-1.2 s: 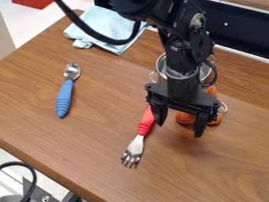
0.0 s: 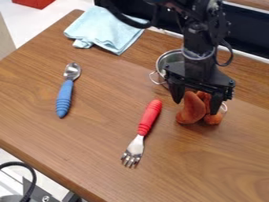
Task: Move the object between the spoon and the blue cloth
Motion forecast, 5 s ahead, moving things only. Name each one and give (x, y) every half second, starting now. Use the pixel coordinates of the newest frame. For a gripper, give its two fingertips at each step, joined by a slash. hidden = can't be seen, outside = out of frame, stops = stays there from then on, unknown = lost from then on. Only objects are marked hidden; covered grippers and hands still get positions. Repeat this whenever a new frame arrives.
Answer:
orange-brown plush toy: (199, 107) (202, 109) (204, 111) (199, 101) (190, 81) (137, 69) (115, 63) (109, 64) (102, 66) (101, 66) (98, 57)
black robot gripper: (177, 103)/(213, 114) (185, 110)/(217, 123) (189, 114)/(214, 125) (185, 105)/(207, 113) (174, 86)/(198, 92) (122, 73)/(144, 77) (103, 69)/(122, 70) (98, 70)/(117, 71) (90, 72)/(111, 73) (83, 72)/(112, 71) (78, 65)/(110, 63)

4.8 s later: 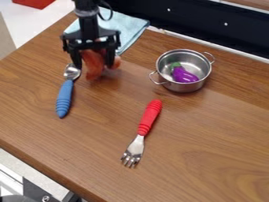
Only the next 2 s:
orange-brown plush toy: (98, 62) (98, 52) (100, 54) (102, 59) (103, 60)
black robot gripper: (79, 69)/(110, 67) (78, 61)/(111, 59) (81, 61)/(113, 58) stops

